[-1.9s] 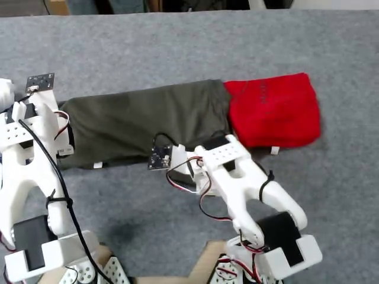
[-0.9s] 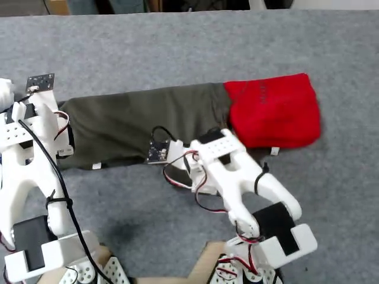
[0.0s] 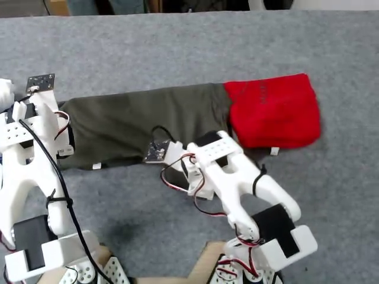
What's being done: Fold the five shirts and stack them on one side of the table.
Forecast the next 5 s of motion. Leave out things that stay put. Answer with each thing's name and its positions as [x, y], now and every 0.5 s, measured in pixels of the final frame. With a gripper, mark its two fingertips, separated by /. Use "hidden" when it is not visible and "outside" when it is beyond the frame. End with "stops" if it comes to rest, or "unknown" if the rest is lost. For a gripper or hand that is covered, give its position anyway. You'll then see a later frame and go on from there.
olive green shirt: [153, 132] [152, 132] [150, 130] [147, 127] [145, 126] [143, 125] stops
left gripper: [65, 151]/[71, 149] [65, 151]/[71, 149] [65, 151]/[71, 149] [65, 151]/[71, 149] [65, 151]/[71, 149] [65, 151]/[71, 149] [64, 149]/[71, 147] [61, 138]/[71, 134] [59, 131]/[73, 128] [60, 131]/[69, 129] [65, 126]/[69, 124]
right gripper: [203, 192]/[189, 186] [197, 191]/[193, 188] [200, 172]/[196, 170] [203, 154]/[199, 151] [206, 138]/[202, 136] [209, 123]/[206, 120] [213, 110]/[209, 107] [218, 107]/[213, 104] [211, 105]/[203, 100] [202, 106]/[193, 100] [212, 102]/[202, 96]

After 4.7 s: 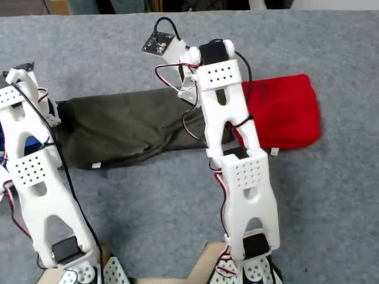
olive green shirt: [141, 124] [144, 122] [146, 120] [152, 119] [163, 118] [173, 117] [176, 115] stops
left gripper: [60, 131]/[65, 129] [68, 122]/[73, 120] [76, 114]/[80, 112] [99, 107]/[104, 106] [145, 105]/[150, 105] [191, 103]/[196, 104] [200, 91]/[215, 81] [139, 84]/[153, 76] [131, 93]/[141, 89] [140, 104]/[145, 104] [140, 104]/[145, 104]
right gripper: [200, 108]/[191, 102] [220, 98]/[210, 92] [240, 89]/[228, 83] [263, 83]/[251, 77] [290, 83]/[278, 77] [317, 83]/[305, 77] [320, 84]/[309, 78] [250, 92]/[238, 86] [232, 112]/[220, 105] [231, 134]/[219, 126] [220, 141]/[209, 131]

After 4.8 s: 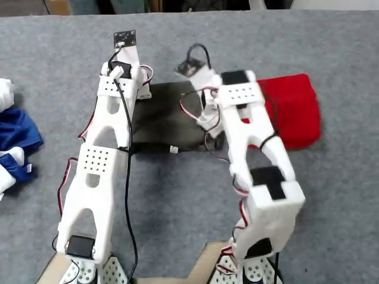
olive green shirt: [177, 117] [178, 117] [179, 118] [179, 118] [179, 118] [179, 118] [179, 118] [179, 118] [179, 118] [183, 111] [220, 108]
left gripper: [140, 104]/[145, 104] [140, 104]/[145, 104] [140, 104]/[145, 104] [138, 104]/[143, 103] [127, 102]/[133, 100] [116, 100]/[123, 98] [98, 104]/[104, 101] [85, 113]/[90, 110] [85, 113]/[90, 110] [82, 113]/[88, 110] [80, 113]/[86, 110]
right gripper: [219, 140]/[208, 130] [222, 142]/[211, 133] [225, 145]/[213, 136] [226, 146]/[213, 138] [218, 145]/[206, 137] [211, 143]/[199, 136] [198, 136]/[185, 129] [203, 137]/[182, 129] [201, 131]/[197, 130] [209, 107]/[204, 105] [248, 103]/[243, 102]

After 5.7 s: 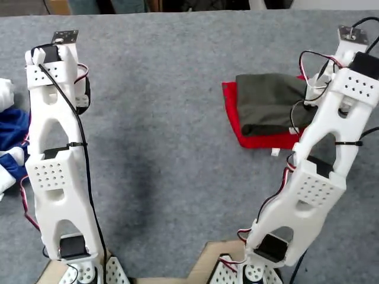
turquoise printed shirt: hidden hidden hidden hidden hidden [113, 153] [129, 159] [130, 159] [131, 160] stops
left gripper: [78, 114]/[83, 111] [52, 111]/[59, 108] outside outside outside [154, 148]/[163, 141] [112, 134]/[134, 120] [59, 126]/[77, 118] [51, 132]/[61, 126] [48, 136]/[53, 133] [53, 140]/[58, 137]
right gripper: [313, 106]/[308, 104] [316, 107]/[302, 102] [299, 92]/[284, 86] [294, 89]/[279, 83] [295, 88]/[280, 82] [296, 88]/[281, 82] [252, 107]/[237, 104] [205, 134]/[191, 136] [208, 147]/[195, 151] [211, 153]/[200, 157] [214, 148]/[205, 149]

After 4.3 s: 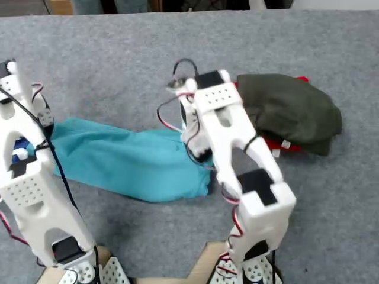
turquoise printed shirt: [132, 160] [133, 160] [133, 160] [133, 159] [126, 152] [123, 149] [128, 148] [129, 141] [127, 130] [128, 140] [131, 159]
left gripper: [46, 135]/[51, 131] [51, 139]/[56, 136] [56, 143]/[61, 140] [56, 141]/[62, 138] [37, 120]/[46, 112] [30, 114]/[41, 98] [42, 125]/[49, 119] [38, 139]/[44, 135] [13, 148]/[19, 142] [0, 151]/[5, 141] [6, 150]/[12, 139]
right gripper: [210, 155]/[198, 160] [213, 150]/[203, 152] [216, 145]/[208, 145] [218, 138]/[211, 136] [220, 127]/[209, 125] [200, 121]/[186, 122] [185, 112]/[177, 112] [177, 97]/[173, 96] [167, 86]/[162, 85] [176, 134]/[171, 133] [197, 204]/[191, 202]

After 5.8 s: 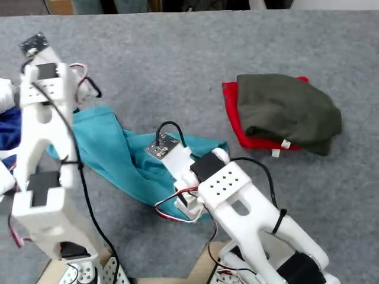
turquoise printed shirt: [131, 160] [131, 160] [131, 160] [131, 160] [130, 157] [135, 164] [118, 172] [120, 177] [120, 178] [119, 176] [113, 156]
left gripper: [78, 111]/[99, 96] [99, 114]/[117, 102] [104, 116]/[120, 106] [107, 117]/[111, 114] [76, 95]/[80, 92] [54, 133]/[60, 130] [23, 193]/[28, 189] [22, 194]/[27, 190] [24, 193]/[28, 189] stops
right gripper: [201, 214]/[189, 210] [200, 213]/[188, 209] [200, 215]/[188, 211] [200, 215]/[188, 211] [206, 208]/[194, 204] [211, 183]/[198, 180] [187, 185]/[174, 181] [185, 200]/[170, 193] [184, 206]/[179, 203] [176, 189]/[172, 186] [181, 135]/[176, 132]

